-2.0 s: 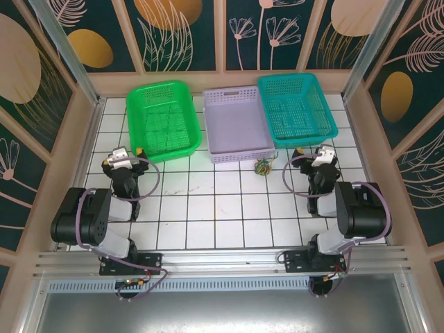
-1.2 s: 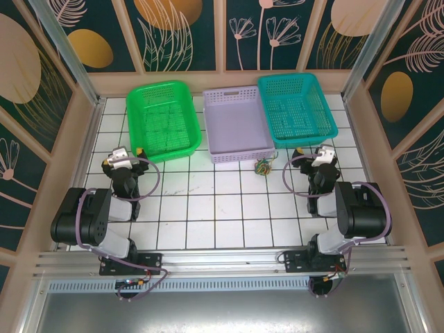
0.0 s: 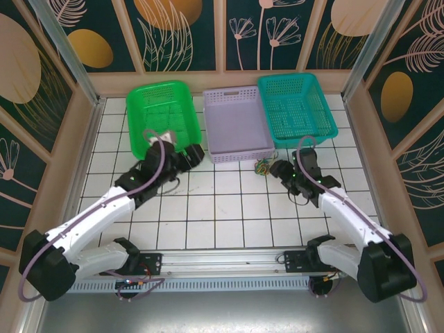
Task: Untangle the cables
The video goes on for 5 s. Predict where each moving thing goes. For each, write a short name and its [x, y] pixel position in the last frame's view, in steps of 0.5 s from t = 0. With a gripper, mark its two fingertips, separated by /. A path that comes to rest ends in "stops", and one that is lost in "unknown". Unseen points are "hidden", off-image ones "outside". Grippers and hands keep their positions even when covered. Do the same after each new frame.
tangled multicolored cable bundle: [263, 166] [263, 166] [262, 166] [252, 176] [243, 186] [240, 189] [239, 180] [236, 180] [238, 171] stops
red cable: [262, 166] [262, 166] [262, 166] [252, 176] [244, 187] [241, 190] [240, 182] [237, 181] [240, 173] stops
robot's left gripper: [184, 156]/[199, 148] [203, 174]/[217, 169] [206, 174]/[219, 169] [220, 181]/[235, 179] [229, 187]/[241, 185] [236, 187]/[240, 186] [233, 177]/[233, 177] [228, 177]/[228, 177] [231, 171]/[231, 171] stops
robot's right gripper: [274, 169]/[285, 180] [264, 171]/[273, 178] [266, 169]/[269, 171] [261, 175]/[261, 175] [249, 189]/[250, 189] [246, 193]/[246, 193] [248, 184]/[248, 184] [245, 182]/[245, 182] [253, 160]/[263, 168] [239, 163]/[245, 176] [242, 167]/[245, 174]

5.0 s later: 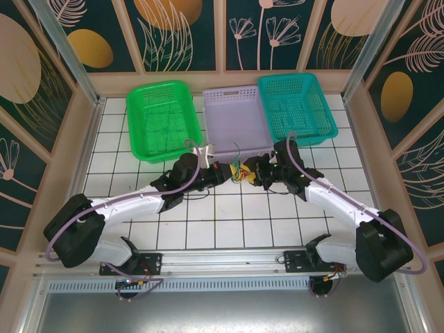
tangled multicolored cable bundle: [240, 171] [242, 169] [243, 166] [243, 164] [244, 152] [230, 159] [230, 166] [229, 174] [228, 182] [228, 179] [231, 178]
red cable: [241, 173] [244, 170] [244, 168] [244, 166] [245, 153] [231, 160] [229, 166] [228, 172] [226, 178] [224, 175] [222, 172]
robot's left gripper: [234, 169]/[234, 169] [236, 167]/[236, 167] [238, 165]/[238, 165] [238, 163]/[238, 163] [226, 160]/[234, 144] [228, 166]/[236, 150] [230, 160]/[231, 159] [222, 167]/[223, 166] [219, 171]/[220, 170] [214, 170]/[215, 170] [212, 172]/[212, 172]
robot's right gripper: [242, 167]/[245, 174] [241, 161]/[245, 176] [245, 159]/[245, 171] [247, 163]/[247, 169] [252, 149]/[254, 150] [240, 150]/[242, 150] [243, 156]/[244, 156] [237, 176]/[237, 177] [242, 180]/[243, 182] [246, 176]/[247, 177] [249, 173]/[249, 175]

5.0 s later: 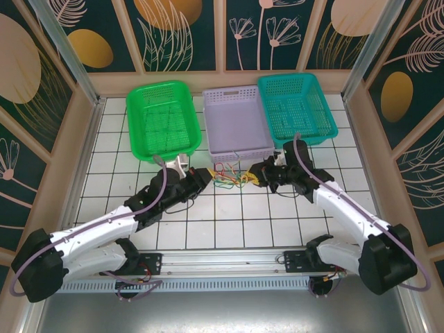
tangled multicolored cable bundle: [231, 178] [234, 176] [237, 173] [240, 171] [241, 176] [267, 181] [268, 191] stops
red cable: [222, 172] [225, 172] [228, 172] [231, 171] [228, 176] [187, 164] [203, 167] [215, 166] [222, 166] [230, 165] [231, 167]
robot's left gripper: [211, 172]/[212, 172] [192, 171]/[198, 163] [214, 181]/[220, 172] [220, 181]/[224, 169] [219, 175]/[219, 175] [177, 164]/[177, 164] [195, 164]/[195, 164] [209, 160]/[209, 160] [214, 161]/[214, 161] [208, 164]/[214, 153] [206, 164]/[210, 150]
robot's right gripper: [249, 173]/[249, 175] [267, 172]/[268, 173] [256, 166]/[256, 167] [252, 166]/[253, 167] [253, 170]/[253, 171] [281, 177]/[282, 178] [279, 178]/[288, 184] [231, 161]/[244, 161] [233, 154]/[235, 155] [243, 151]/[244, 151] [247, 151]/[247, 151]

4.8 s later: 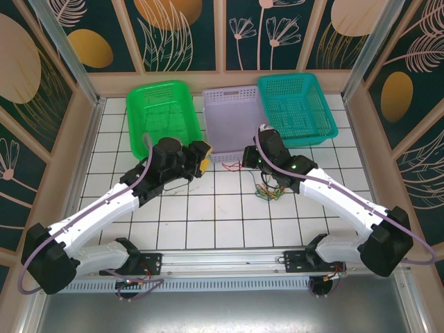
red cable: [232, 166] [229, 168] [230, 165] [232, 166] [232, 168] [230, 169] [228, 163] [225, 154] [224, 148] [227, 147] [229, 152]
robot's left gripper: [208, 160]/[211, 149] [213, 168]/[217, 152] [218, 170]/[220, 158] [214, 164]/[218, 152] [218, 168]/[223, 161] [221, 167]/[224, 163] [215, 147]/[215, 147] [222, 137]/[222, 137] [215, 132]/[215, 132] [221, 136]/[221, 136] [223, 138]/[223, 138]
robot's right gripper: [248, 152]/[248, 152] [242, 153]/[242, 153] [241, 153]/[241, 153] [244, 157]/[244, 157] [242, 157]/[242, 157] [241, 158]/[241, 158] [243, 168]/[243, 168] [228, 179]/[228, 179] [244, 149]/[247, 159] [231, 143]/[231, 153] [232, 146]/[232, 147]

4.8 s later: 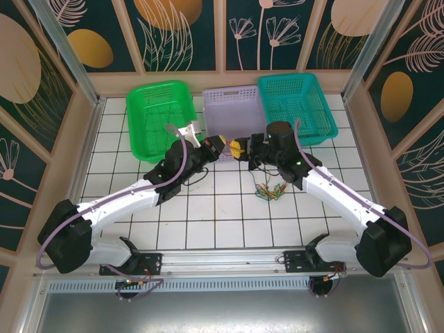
red cable: [228, 148] [229, 159] [230, 171] [230, 164] [227, 150] [232, 161] [231, 168] [231, 171] [232, 172] [231, 174] [229, 166]
robot's left gripper: [223, 138]/[223, 138] [225, 139]/[225, 139] [222, 152]/[222, 152] [205, 149]/[215, 142] [200, 142]/[205, 133] [229, 153]/[236, 151] [231, 159]/[239, 158] [233, 149]/[233, 149] [220, 142]/[230, 139] [231, 167]/[240, 165] [235, 167]/[237, 167]
robot's right gripper: [232, 145]/[231, 149] [237, 149]/[237, 149] [234, 176]/[235, 176] [241, 164]/[241, 164] [233, 157]/[233, 157] [240, 166]/[240, 166] [241, 168]/[241, 167] [241, 169]/[241, 169] [242, 174]/[242, 173] stops

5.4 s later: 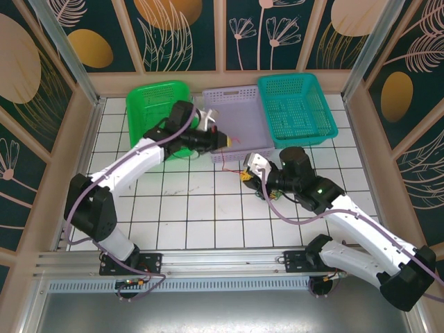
tangled multicolored cable bundle: [268, 191] [268, 191] [268, 191] [268, 191] [268, 191] [268, 191] [268, 191] [264, 190] [253, 191] [242, 191] [239, 191]
red cable: [228, 158] [226, 125] [225, 121] hidden hidden [286, 112] stops
robot's left gripper: [230, 144]/[230, 144] [229, 100]/[229, 100] [230, 94]/[230, 94] [206, 104]/[208, 91] [206, 124]/[210, 113] [202, 141]/[208, 130] [202, 165]/[210, 155] [202, 172]/[210, 163] [209, 179]/[218, 170] [213, 185]/[222, 179] [217, 178]/[228, 169]
robot's right gripper: [241, 177]/[241, 177] [224, 169]/[224, 169] [220, 164]/[220, 164] [265, 128]/[265, 128] [298, 84]/[298, 84] [280, 112]/[295, 118] [282, 175]/[291, 187] [278, 191]/[278, 191] [265, 188]/[266, 188] [253, 189]/[254, 190] [250, 189]/[251, 189]

